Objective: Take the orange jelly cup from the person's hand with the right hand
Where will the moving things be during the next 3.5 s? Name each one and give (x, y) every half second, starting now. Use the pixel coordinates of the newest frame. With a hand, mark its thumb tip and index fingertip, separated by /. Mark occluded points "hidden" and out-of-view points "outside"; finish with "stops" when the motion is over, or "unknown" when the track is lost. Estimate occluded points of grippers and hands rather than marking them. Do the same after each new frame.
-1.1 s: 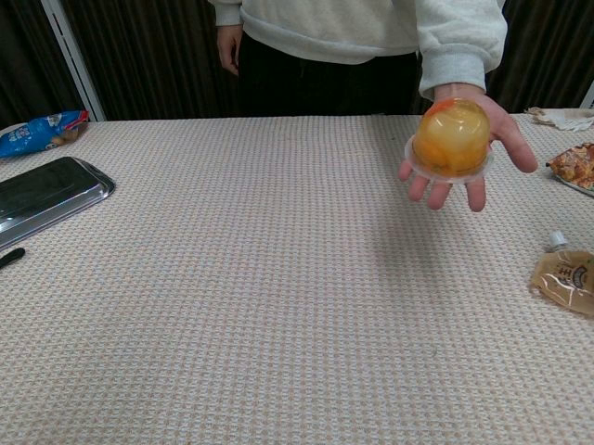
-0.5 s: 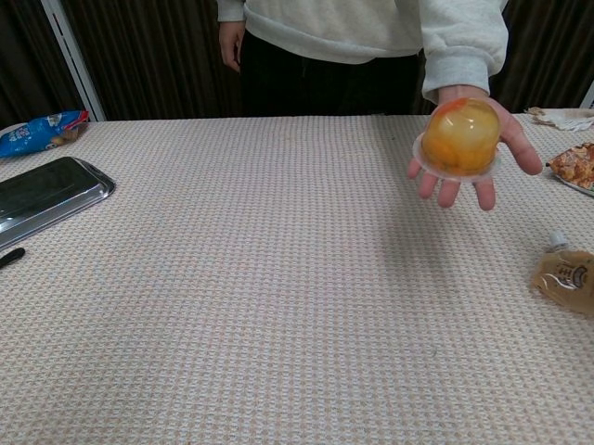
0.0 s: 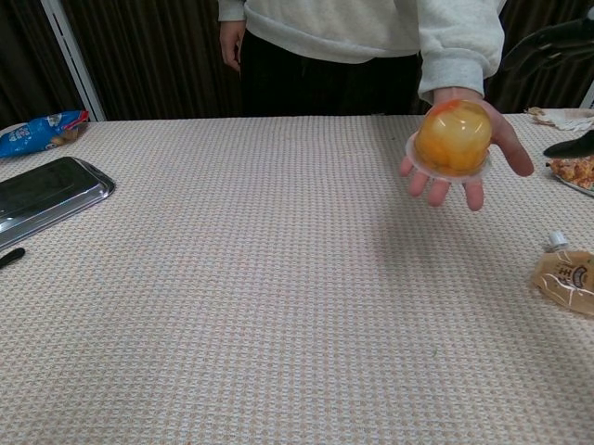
orange jelly cup: (450, 141) (445, 140) (441, 152) (439, 131) (498, 95) (592, 149) (592, 247) (585, 301)
robot hand: (545, 153)/(502, 69) (471, 169)/(437, 91) (447, 165)/(426, 116) (442, 141)/(426, 92) (481, 96)/(463, 43) outside outside outside
human hand on the right: (527, 173)/(475, 209) (526, 172)/(469, 208) (521, 178)/(463, 220) (513, 183)/(448, 213) (511, 182)/(442, 212) (513, 178)/(444, 210) (512, 175)/(442, 205) (512, 173)/(441, 204)

